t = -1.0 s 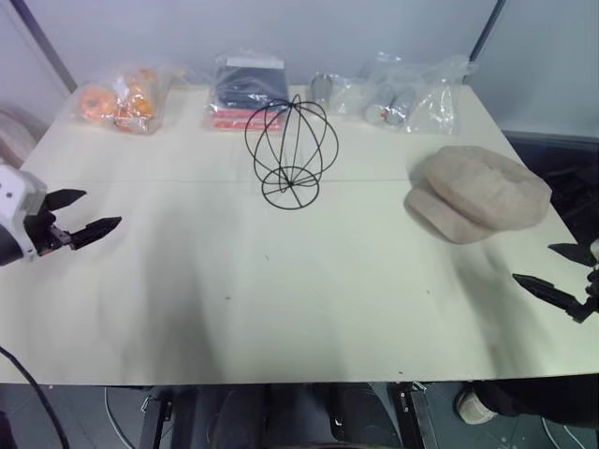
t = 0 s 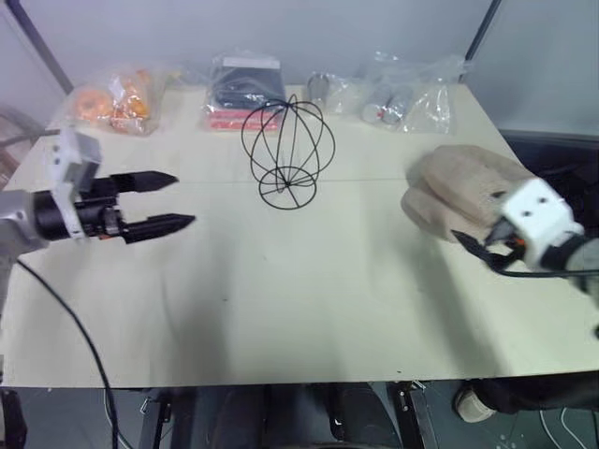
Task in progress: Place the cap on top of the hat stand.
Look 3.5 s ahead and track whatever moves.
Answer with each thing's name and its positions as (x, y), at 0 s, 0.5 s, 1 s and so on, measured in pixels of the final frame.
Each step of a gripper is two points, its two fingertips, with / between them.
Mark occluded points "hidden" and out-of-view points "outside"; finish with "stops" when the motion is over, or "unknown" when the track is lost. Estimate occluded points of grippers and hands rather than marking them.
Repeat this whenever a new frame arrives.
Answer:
beige cap: (478, 193) (478, 193) (478, 193) (442, 138) (291, 90) (275, 141) (277, 146) (277, 146)
left gripper: (179, 180)/(196, 217) (224, 181)/(237, 225) (246, 176)/(258, 223) (197, 156)/(221, 194) (141, 146)/(175, 174) (148, 149)/(181, 180) (177, 158)/(204, 196) (195, 179)/(216, 223)
right gripper: (492, 195)/(451, 230) (462, 195)/(439, 221) (443, 197)/(440, 204) (417, 138)/(415, 144) (301, 115)/(302, 121) (279, 172)/(281, 184) (320, 176)/(318, 218) (414, 158)/(394, 212)

